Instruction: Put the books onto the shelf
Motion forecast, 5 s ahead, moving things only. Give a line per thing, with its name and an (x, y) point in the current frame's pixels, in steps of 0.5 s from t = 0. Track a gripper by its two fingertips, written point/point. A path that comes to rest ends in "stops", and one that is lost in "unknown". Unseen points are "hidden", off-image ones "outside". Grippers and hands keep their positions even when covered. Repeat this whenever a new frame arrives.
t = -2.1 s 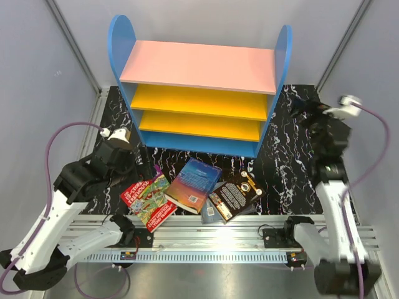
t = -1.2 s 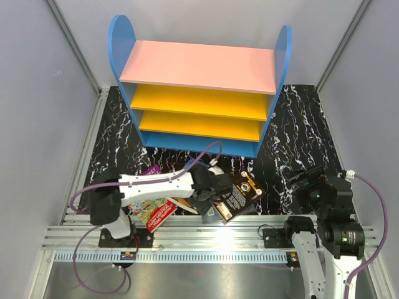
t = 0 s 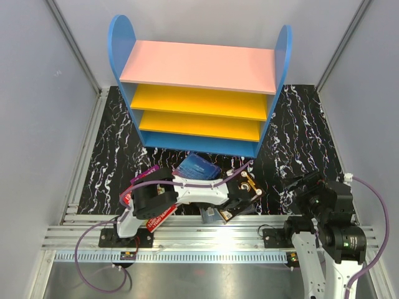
black paperback book: (236, 197) (236, 197) (236, 197) (235, 196) (234, 196) (233, 196) (230, 194) (234, 195) (233, 167) (230, 145) (227, 138)
blue and orange book: (189, 179) (178, 179) stops
red illustrated book: (149, 202) (141, 207) (138, 209) stops
robot's left gripper: (188, 193)/(190, 196) (170, 189)/(178, 202) (204, 179)/(222, 195) (190, 186)/(208, 199) (190, 178)/(209, 189) (190, 179)/(208, 190) (192, 182)/(209, 193) (192, 183)/(212, 194) (155, 159)/(181, 162) (146, 166)/(172, 168) (144, 168)/(170, 171)
robot's right gripper: (283, 180)/(294, 199) (283, 183)/(294, 201) (263, 189)/(276, 207) (254, 192)/(265, 209) (255, 182)/(263, 201) (252, 178)/(258, 195) (248, 183)/(250, 186) (256, 183)/(257, 185) (259, 153)/(260, 155) (246, 135)/(247, 137) (255, 132)/(255, 134)

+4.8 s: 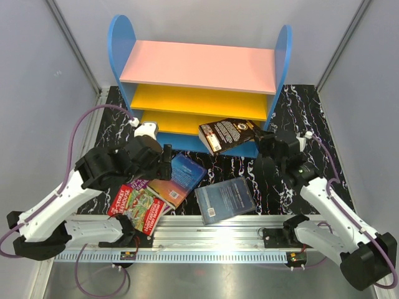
black paperback book: (229, 135) (223, 144) (232, 145) (233, 130) (233, 128) (234, 127) (233, 127) (231, 127) stops
robot's left gripper: (144, 167)/(170, 170) (145, 167)/(170, 173) (136, 170)/(160, 177) (136, 174)/(160, 181) (135, 174)/(160, 181) (131, 175)/(156, 181) (130, 177)/(154, 183) (130, 179)/(154, 185) (131, 179)/(156, 185) (141, 180)/(164, 188) (170, 192)/(190, 201)
robot's right gripper: (254, 131)/(255, 134) (247, 145)/(247, 147) (255, 147)/(256, 150) (257, 133)/(257, 135) (253, 136)/(253, 138) (254, 125)/(256, 139) (253, 123)/(253, 142) (251, 121)/(247, 139) (252, 123)/(248, 141) (251, 131)/(248, 152) (229, 170)/(238, 191)

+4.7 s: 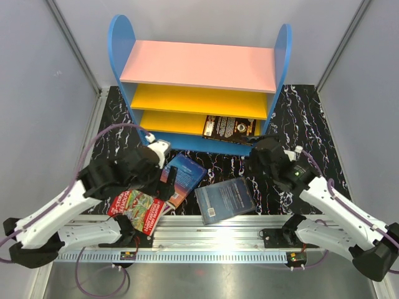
grey-blue book: (225, 200) (225, 200) (225, 198) (226, 196) (223, 198) (220, 200) (214, 193) (231, 186) (233, 185) (235, 185) (243, 187)
robot's left gripper: (152, 182)/(174, 192) (184, 202)/(203, 209) (200, 209)/(220, 211) (203, 208)/(224, 208) (201, 209)/(222, 210) (197, 209)/(218, 212) (192, 214)/(203, 217) (217, 209)/(220, 210) (198, 181)/(217, 187) (210, 179)/(226, 185) (228, 187)/(238, 192)
robot's right gripper: (244, 138)/(244, 160) (238, 184)/(249, 204) (245, 184)/(259, 202) (243, 179)/(256, 195) (249, 183)/(253, 189) (245, 189)/(249, 194) (229, 173)/(233, 178) (218, 164)/(220, 169) (249, 182)/(256, 201) (244, 187)/(256, 207) (253, 191)/(262, 212)

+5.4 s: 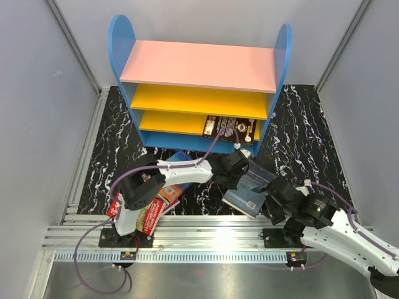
grey-blue book: (250, 189) (224, 189) (213, 188) (214, 187) (215, 187) (215, 185) (214, 182) (221, 170) (227, 152) (229, 148) (230, 145)
robot's left gripper: (233, 187)/(233, 187) (213, 179)/(214, 179) (204, 175)/(204, 175) (208, 173)/(208, 173) (203, 187)/(203, 187) (192, 191)/(205, 189) (178, 174)/(196, 174) (173, 171)/(190, 169) (187, 165)/(196, 158) (205, 182)/(215, 168) (212, 180)/(218, 159)
robot's right gripper: (254, 190)/(262, 211) (254, 188)/(262, 208) (235, 181)/(241, 199) (226, 178)/(231, 196) (231, 183)/(233, 193) (228, 184)/(229, 185) (227, 166)/(228, 168) (235, 154)/(236, 156) (244, 143)/(245, 145) (250, 140)/(250, 142) (252, 141)/(251, 143)

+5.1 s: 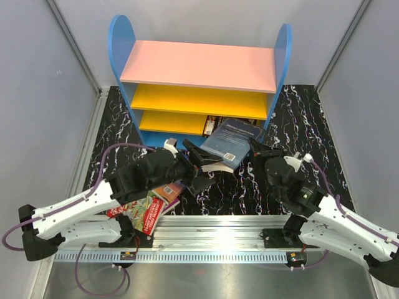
grey-blue book: (231, 145) (228, 146) (228, 148) (229, 147) (229, 147) (231, 149) (230, 171) (228, 184) (230, 186) (232, 184) (230, 179)
robot's left gripper: (214, 180)/(221, 159) (217, 180)/(227, 160) (217, 173)/(223, 163) (218, 163)/(219, 161) (221, 158)/(223, 156) (217, 162)/(219, 161) (207, 182)/(208, 182) (204, 194)/(205, 194) (205, 192)/(206, 191) (206, 191)/(207, 190) (193, 177)/(209, 174)
robot's right gripper: (250, 140)/(250, 142) (247, 141)/(246, 143) (247, 148)/(247, 150) (247, 150)/(246, 152) (250, 149)/(249, 151) (240, 143)/(235, 159) (257, 167)/(256, 183) (264, 172)/(270, 185) (253, 171)/(257, 182) (255, 173)/(254, 177) (255, 171)/(255, 173)

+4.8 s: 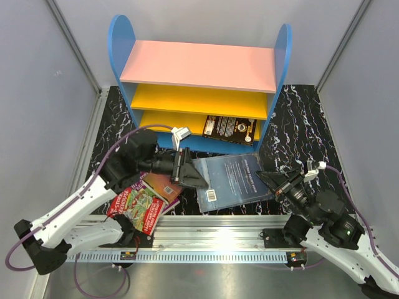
grey-blue book: (233, 182) (226, 173) (219, 160) (224, 146) (230, 137) (224, 139) (223, 140) (224, 128) stops
robot's left gripper: (205, 186)/(209, 185) (172, 173)/(192, 171) (164, 183)/(185, 181) (164, 184)/(184, 184) (164, 184)/(184, 185) (164, 187)/(184, 188) (164, 187)/(184, 188) (165, 187)/(184, 188) (165, 187)/(185, 188) (166, 187)/(185, 188) (172, 179)/(190, 179)
robot's right gripper: (256, 172)/(255, 174) (248, 165)/(248, 166) (242, 156)/(242, 157) (252, 146)/(251, 147) (252, 143)/(252, 144) (248, 141)/(248, 143) (247, 140)/(247, 142) (245, 129)/(246, 131) (246, 127)/(246, 129) (248, 120)/(251, 137) (249, 121)/(251, 139)

